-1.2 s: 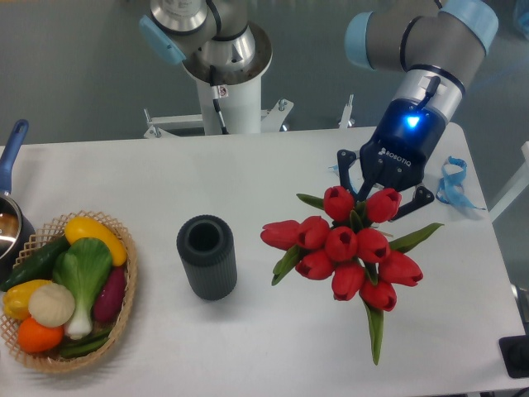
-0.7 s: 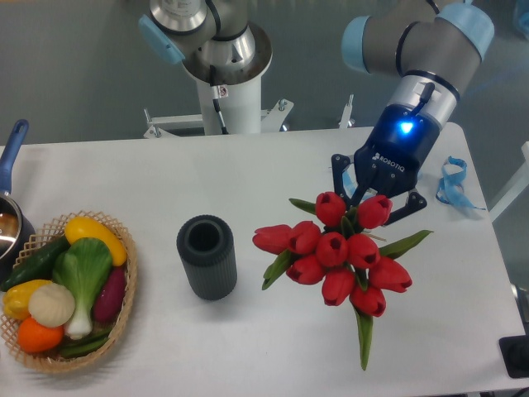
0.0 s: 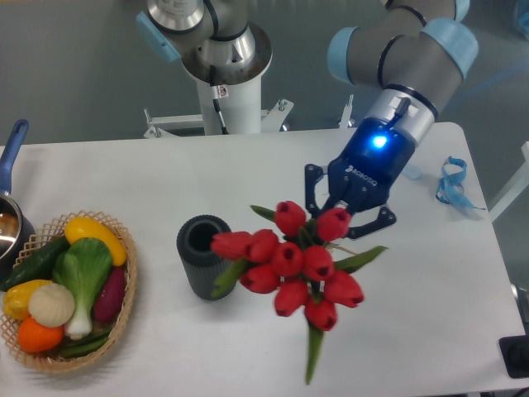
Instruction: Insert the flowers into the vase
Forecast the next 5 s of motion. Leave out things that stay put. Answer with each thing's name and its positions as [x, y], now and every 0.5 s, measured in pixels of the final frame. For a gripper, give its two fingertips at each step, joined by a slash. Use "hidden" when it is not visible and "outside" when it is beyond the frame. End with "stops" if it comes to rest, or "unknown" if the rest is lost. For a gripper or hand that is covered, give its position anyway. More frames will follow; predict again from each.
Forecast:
red tulip bouquet: [295, 265] [229, 208] [198, 158] [179, 154] [178, 174] [180, 198] [180, 221] [179, 227] [178, 232] [183, 241] [191, 247]
gripper: [319, 256]/[315, 253] [244, 227]/[240, 223] [206, 181]/[203, 178] [187, 183]/[185, 179] [193, 201]/[190, 198] [191, 216]/[188, 213] [192, 232]/[190, 228] [194, 238]/[191, 234] [196, 240]/[190, 232] [204, 244]/[190, 226] [213, 247]/[188, 216]

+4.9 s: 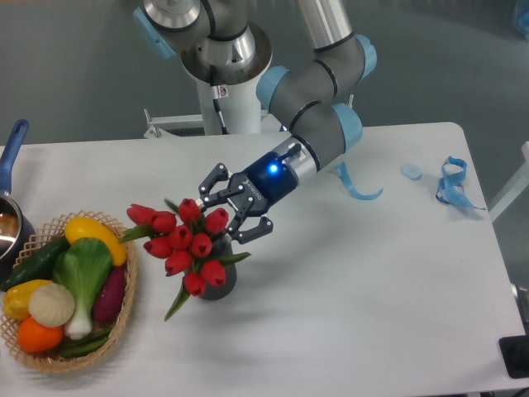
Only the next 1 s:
red tulip bouquet: [189, 249] [198, 241] [198, 241]
gripper: [208, 246]/[188, 221] [252, 235]/[214, 200] [348, 196]/[301, 177]

